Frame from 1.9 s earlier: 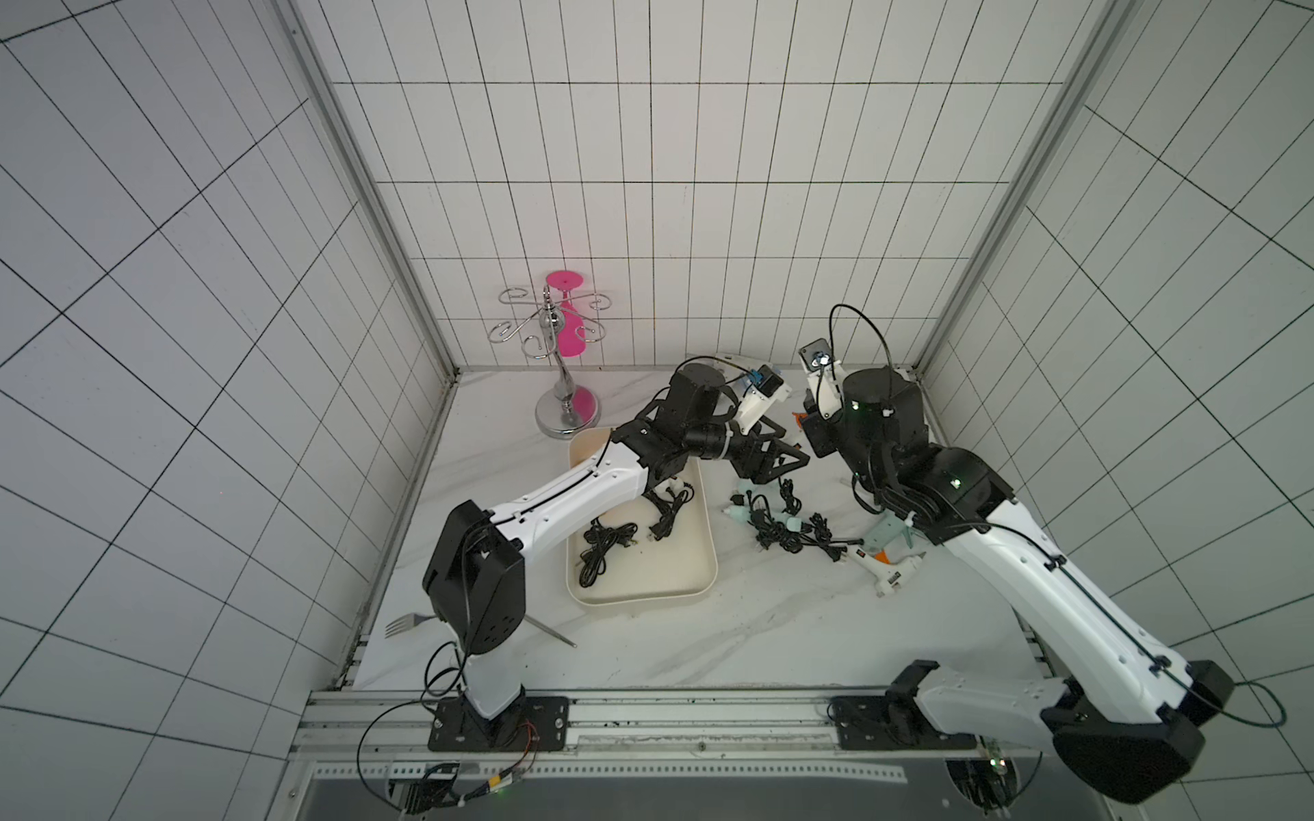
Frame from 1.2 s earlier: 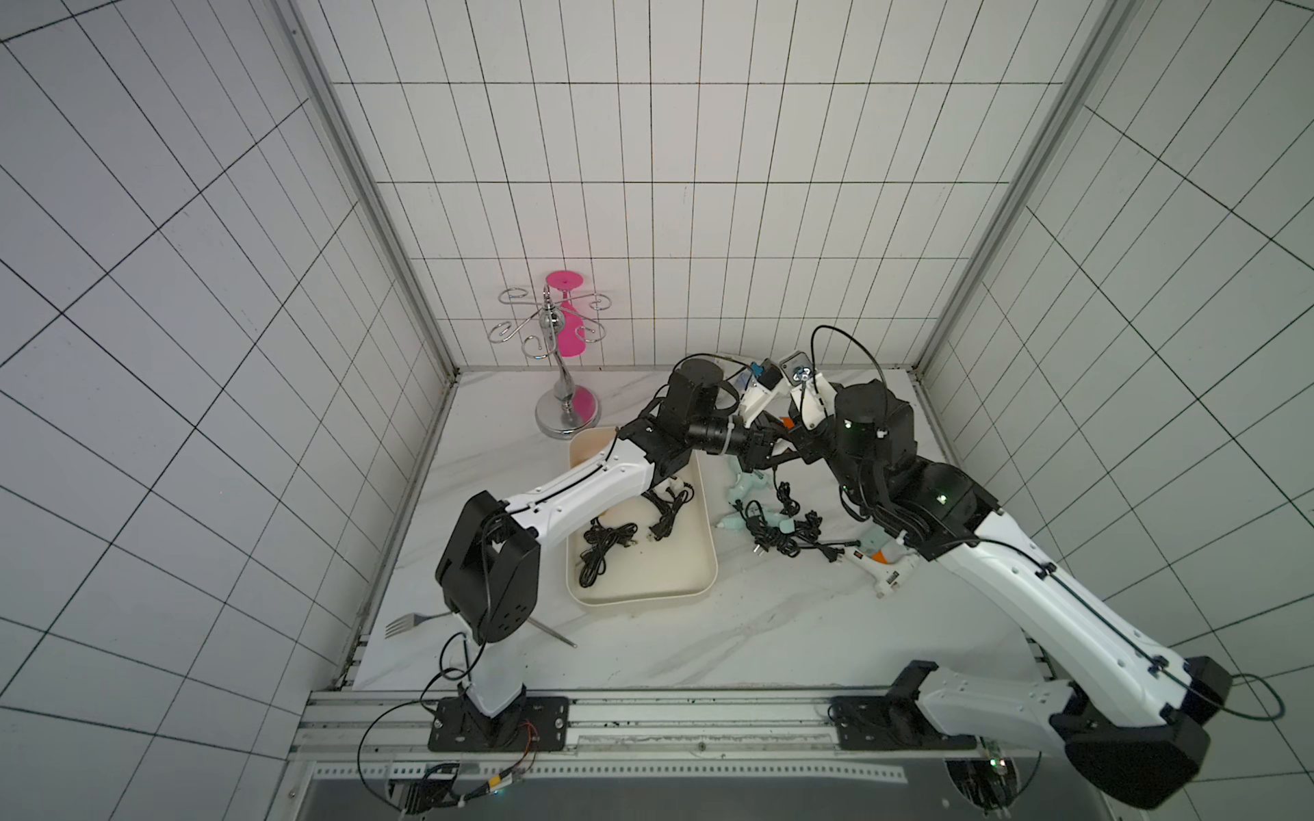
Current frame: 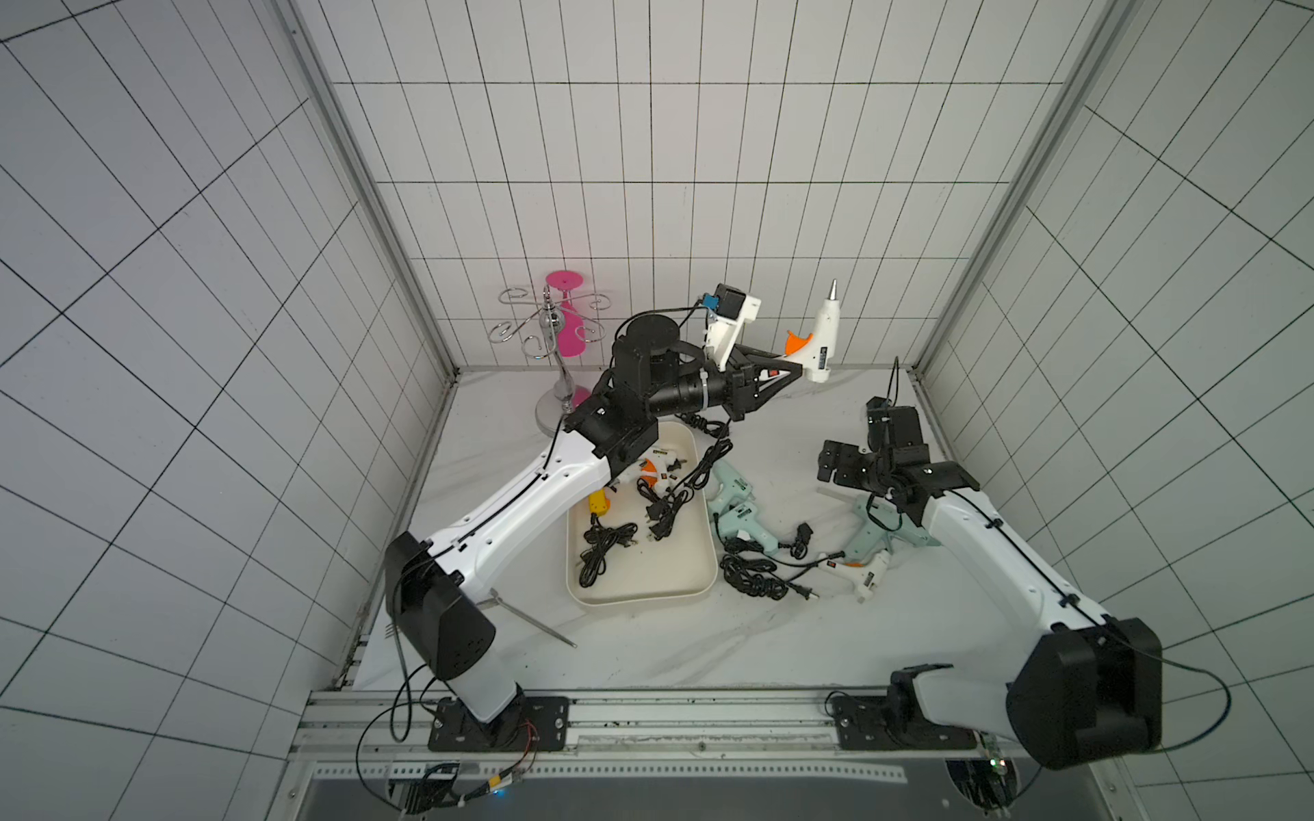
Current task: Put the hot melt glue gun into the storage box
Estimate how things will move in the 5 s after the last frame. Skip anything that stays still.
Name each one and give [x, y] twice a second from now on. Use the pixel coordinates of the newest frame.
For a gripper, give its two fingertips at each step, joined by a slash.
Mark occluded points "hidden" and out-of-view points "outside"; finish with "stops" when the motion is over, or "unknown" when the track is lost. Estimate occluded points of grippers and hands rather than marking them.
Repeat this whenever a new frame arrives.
white glue gun with orange trigger: [813, 349] [713, 405] [653, 442] [653, 447] [658, 452] [665, 457] [665, 458] [665, 458] [665, 458] [663, 459] [655, 463]
robot's left gripper: [792, 361]/[799, 368] [677, 418]/[684, 417] [652, 470]/[659, 466] [664, 485]/[676, 467] [669, 474]/[697, 450] [652, 436]/[688, 434] [701, 417]/[714, 412] [672, 452]/[684, 447] [637, 427]/[662, 422] [551, 441]/[585, 425] [519, 473]/[556, 454]
robot's right gripper: [822, 458]/[872, 468] [805, 472]/[851, 481] [795, 484]/[838, 493] [791, 493]/[832, 503] [792, 493]/[832, 503] [796, 489]/[838, 498] [801, 486]/[840, 496] [802, 481]/[841, 491] [789, 468]/[822, 472] [696, 442]/[711, 438] [666, 477]/[679, 470]

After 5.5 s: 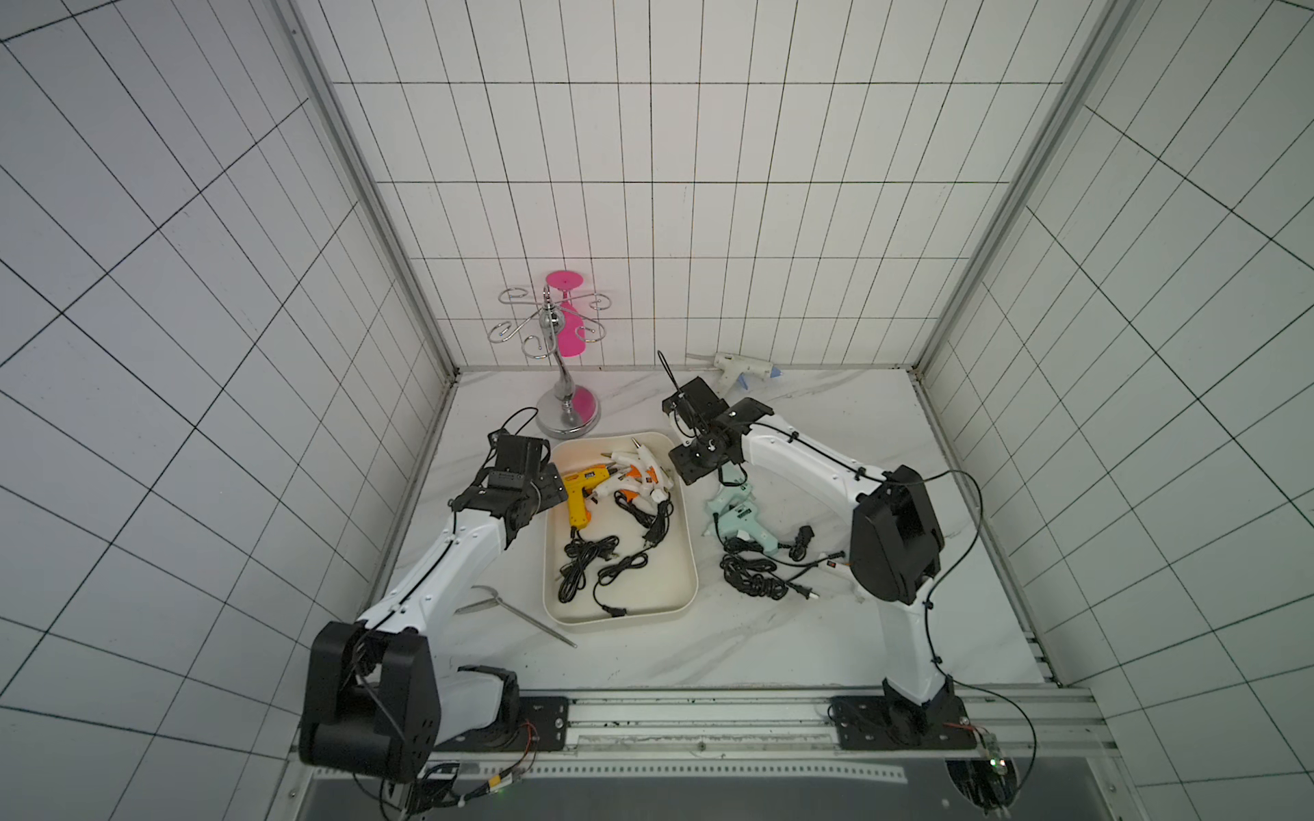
white glue gun with orange trigger: [647, 468] [654, 471] [662, 476] [677, 486] [686, 492] [689, 493] [692, 491] [690, 484] [681, 474] stops
yellow glue gun: [583, 491] [586, 489] [591, 488] [600, 488] [603, 488] [607, 488] stops
white glue gun with orange trigger: [628, 486] [632, 488] [634, 488] [641, 490] [644, 491] [648, 492] stops
robot's left gripper: [513, 500]/[552, 483] [543, 522]/[569, 510] [556, 513]/[577, 499] [568, 509]/[586, 495] [572, 509]/[589, 495] [574, 510]/[591, 495] [576, 505]/[592, 491] [577, 502]/[593, 488] [572, 505]/[588, 490] [567, 493]/[585, 479] [586, 496]/[601, 486]
robot's right gripper: [680, 470]/[702, 457] [640, 452]/[657, 442] [640, 475]/[653, 464] [655, 483]/[663, 471] [673, 475]/[690, 460] [676, 468]/[686, 461] [670, 461]/[678, 451] [666, 453]/[671, 443] [667, 468]/[677, 445] [661, 457]/[688, 424] [814, 483]/[857, 492]

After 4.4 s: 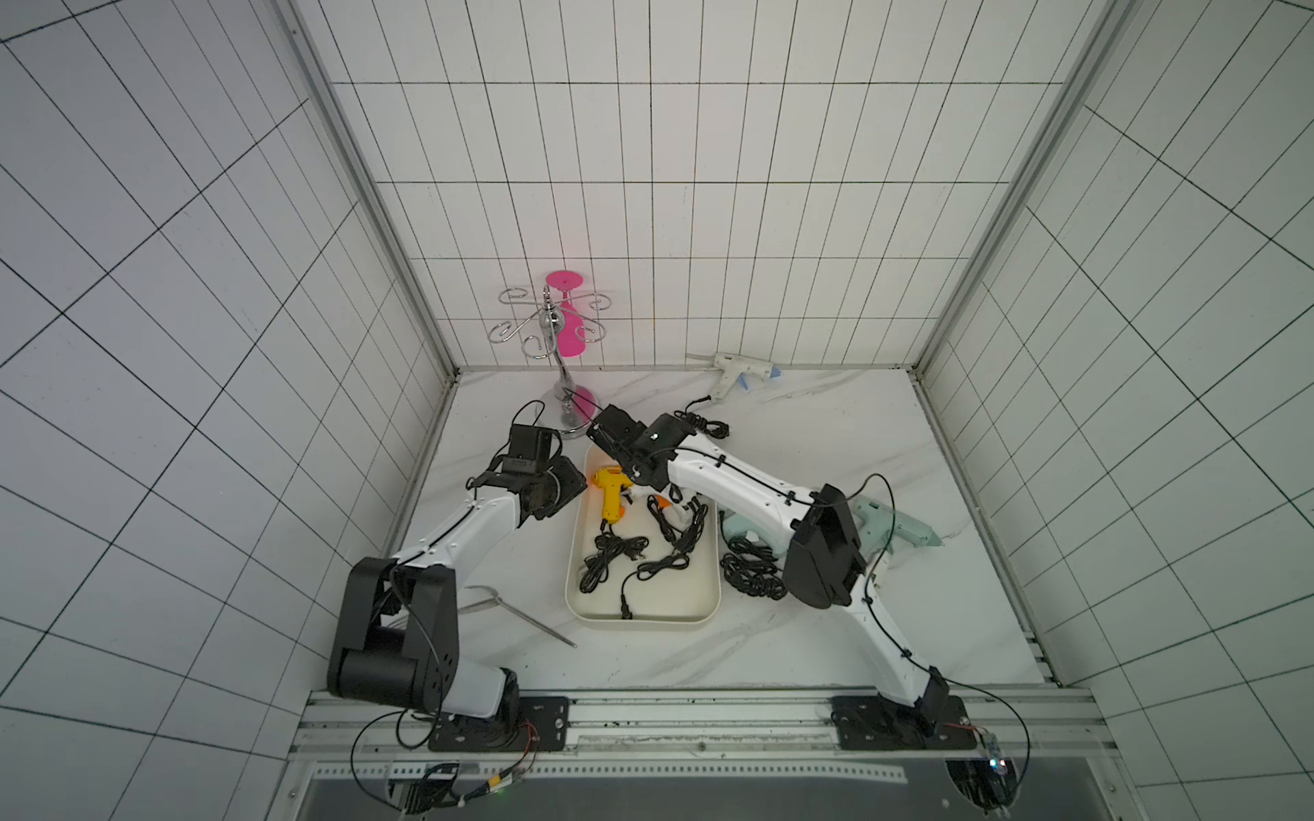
white glue gun with orange trigger: [677, 472] [677, 472] [669, 456] [660, 445] [651, 438] [642, 430] [641, 429] [641, 429] [643, 437] [635, 435] [630, 433]
cream storage box: [643, 532] [643, 532] [648, 515] [650, 504] [650, 495] [649, 486] [648, 484] [647, 484] [638, 495] [627, 493] [620, 493]
yellow glue gun: [614, 488] [616, 486] [612, 478] [608, 471] [604, 466] [600, 461] [599, 460] [597, 460] [593, 462] [583, 461] [577, 460]
white glue gun with orange trigger: [659, 493] [659, 493] [653, 478] [649, 468] [645, 462] [641, 455] [641, 454] [641, 454] [637, 462] [626, 461] [620, 460]
robot's left gripper: [566, 493]/[584, 479] [580, 499]/[596, 488] [586, 491]/[591, 488] [564, 483]/[568, 480] [571, 489]/[589, 477] [587, 530]/[608, 519] [605, 547]/[623, 539] [609, 558]/[614, 556] [584, 560]/[587, 559] [562, 510]/[590, 508] [625, 479]/[655, 489]
robot's right gripper: [661, 461]/[682, 428] [794, 455]/[837, 457] [839, 540]/[877, 560] [856, 559]/[893, 581] [868, 579]/[906, 600] [869, 577]/[907, 596] [871, 557]/[905, 577] [868, 555]/[892, 572] [866, 554]/[883, 564] stops

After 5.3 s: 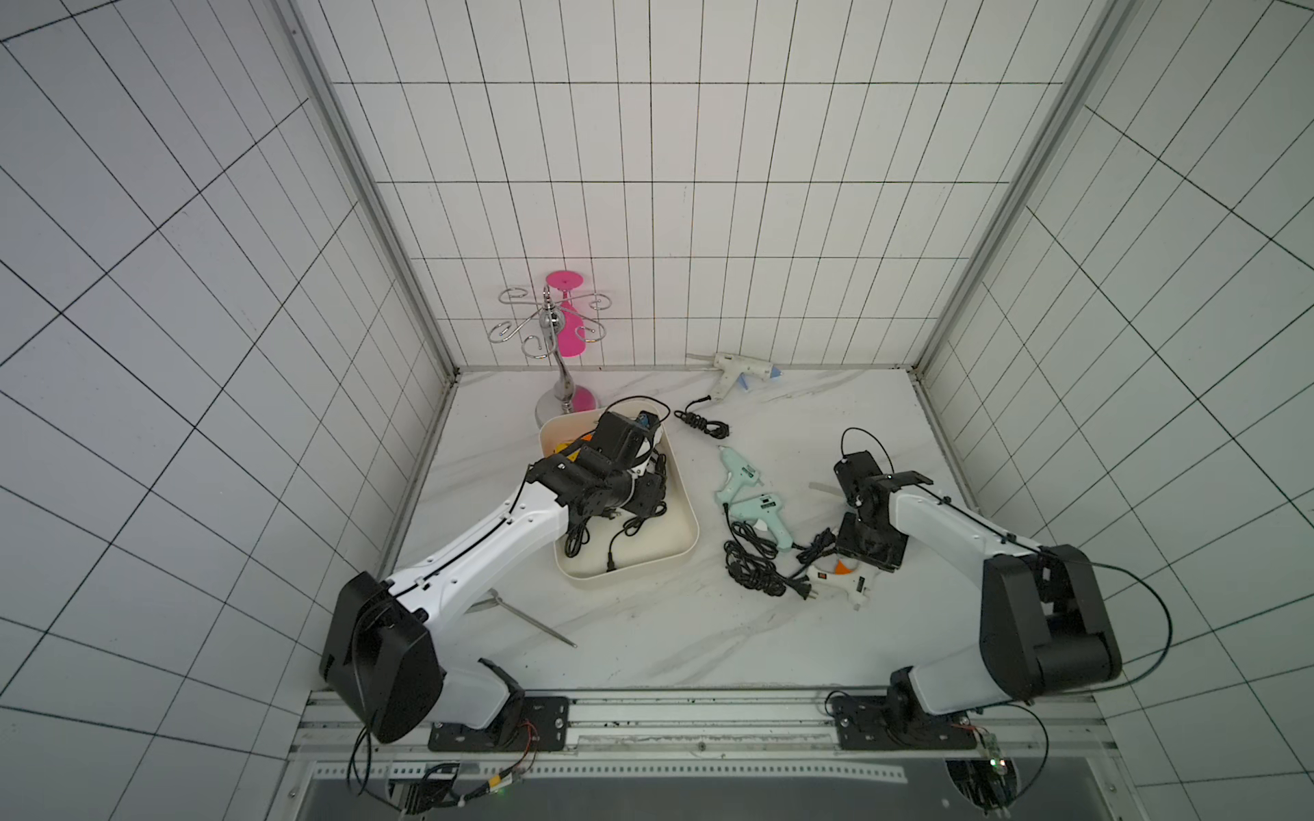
white glue gun with orange trigger: [846, 579] [848, 583] [844, 583] [825, 545] [819, 526] [821, 516] [826, 503] [821, 491] [811, 464] [803, 462] [795, 454]
robot's left gripper: [634, 479]/[663, 491] [635, 479]/[663, 490] [634, 479]/[663, 491] [649, 485]/[676, 500] [748, 502]/[767, 531] [789, 513]/[806, 539] [795, 512]/[808, 525] [798, 508]/[804, 513] [789, 483]/[796, 489] [778, 480]/[785, 485] [774, 471]/[780, 475]
robot's right gripper: [854, 555]/[879, 565] [855, 572]/[879, 581] [857, 570]/[869, 573] [836, 529]/[850, 532] [826, 501]/[839, 502] [826, 499]/[840, 499] [828, 479]/[843, 480] [823, 458]/[855, 462] [823, 421]/[849, 433] [808, 422]/[831, 434] [796, 431]/[812, 437]

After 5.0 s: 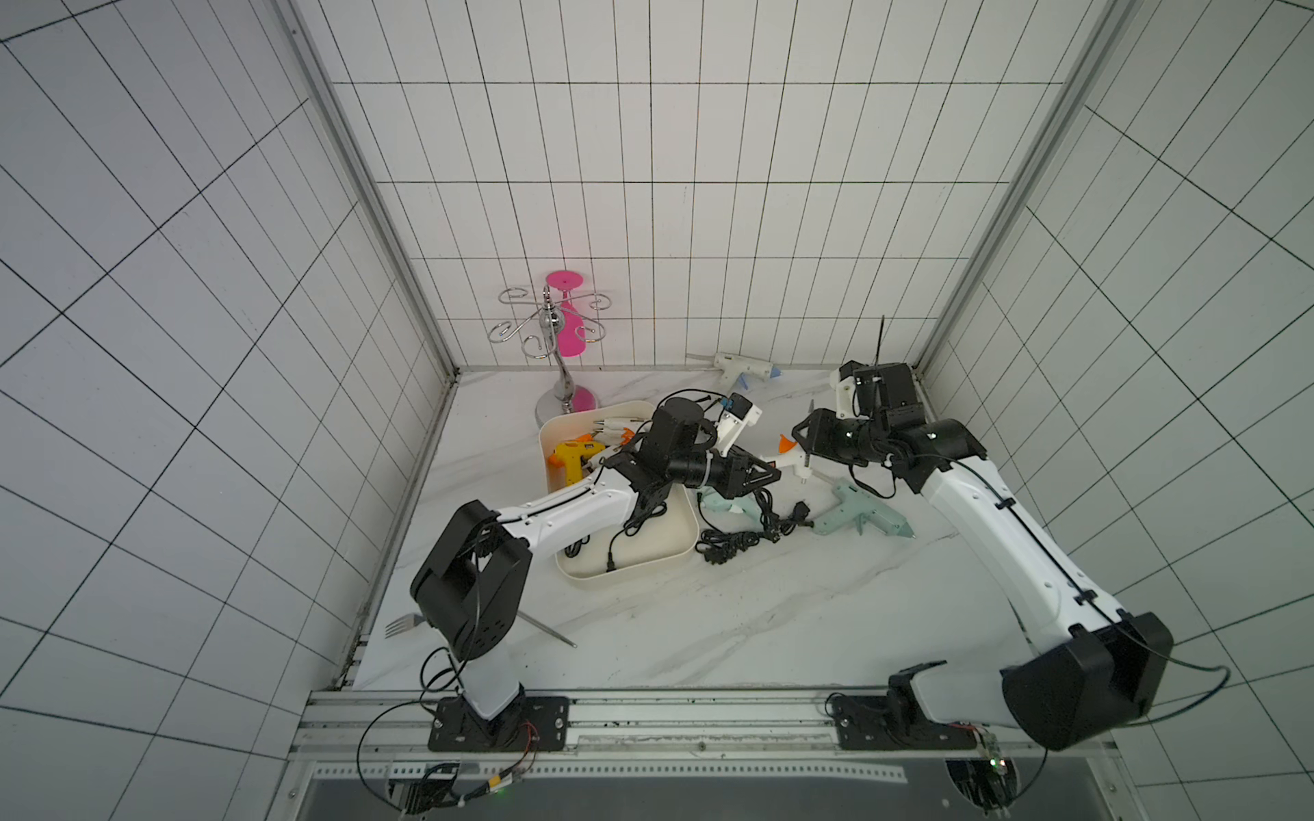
white glue gun with orange trigger: [795, 454] [819, 420] [858, 353] [725, 394] [670, 418] [663, 407] [668, 466] [658, 503] stops
robot's left gripper: [774, 471]/[780, 475] [741, 434]/[771, 457] [630, 414]/[677, 425] [495, 446]/[545, 429] [492, 464]/[542, 448] [490, 466]/[540, 450] [495, 475]/[544, 461] [503, 487]/[551, 475] [528, 508]/[570, 498] [545, 502]/[582, 501] [555, 511]/[573, 512]
robot's right gripper: [796, 431]/[812, 437] [825, 381]/[844, 382] [864, 318]/[887, 311] [710, 354]/[724, 340] [654, 391]/[664, 374] [657, 357]/[669, 338] [652, 431]/[658, 413] [643, 482]/[648, 463] [648, 473]/[667, 442] [728, 399]/[760, 398] [707, 451]/[737, 448]

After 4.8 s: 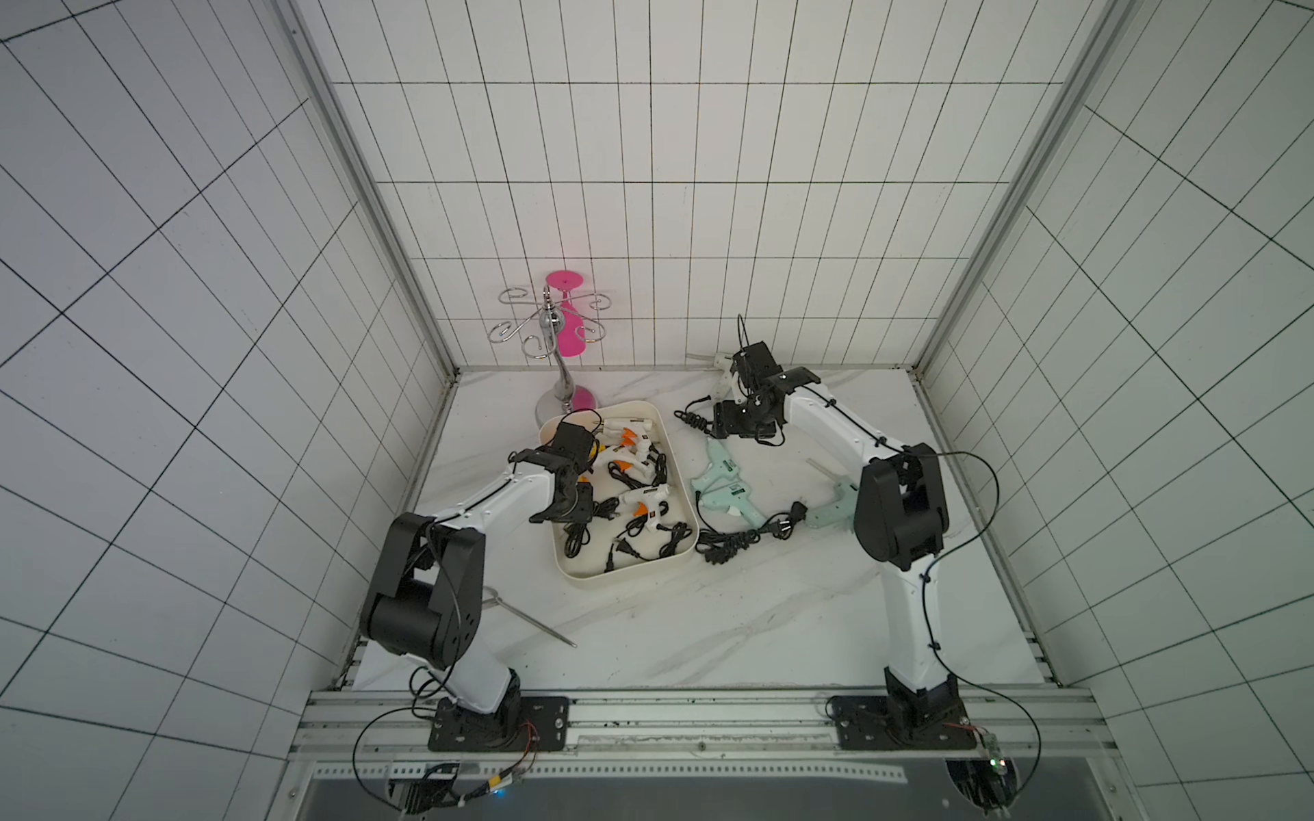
white glue gun with blue trim: [739, 374] [739, 374] [739, 374] [740, 374] [747, 375] [745, 393] [745, 405] [747, 402] [752, 362] [742, 348] [723, 370]
mint green glue gun: [727, 486] [731, 491] [741, 493] [742, 494] [747, 511] stops
robot's left gripper: [547, 513]/[579, 513] [565, 513]/[574, 515] [568, 513]/[576, 515] [553, 520]/[575, 524] [554, 511]/[578, 514] [553, 502]/[582, 505] [552, 496]/[583, 499] [553, 491]/[585, 493] [573, 438]/[612, 441] [615, 393]/[652, 411] [682, 397]/[708, 429]
robot's right gripper: [713, 431]/[743, 431] [712, 455]/[741, 450] [732, 429]/[763, 423] [707, 432]/[733, 425] [748, 457]/[758, 455] [765, 472]/[800, 465] [762, 437]/[792, 433] [752, 428]/[773, 424] [755, 409]/[769, 408] [748, 366]/[753, 374] [729, 403]/[727, 413]

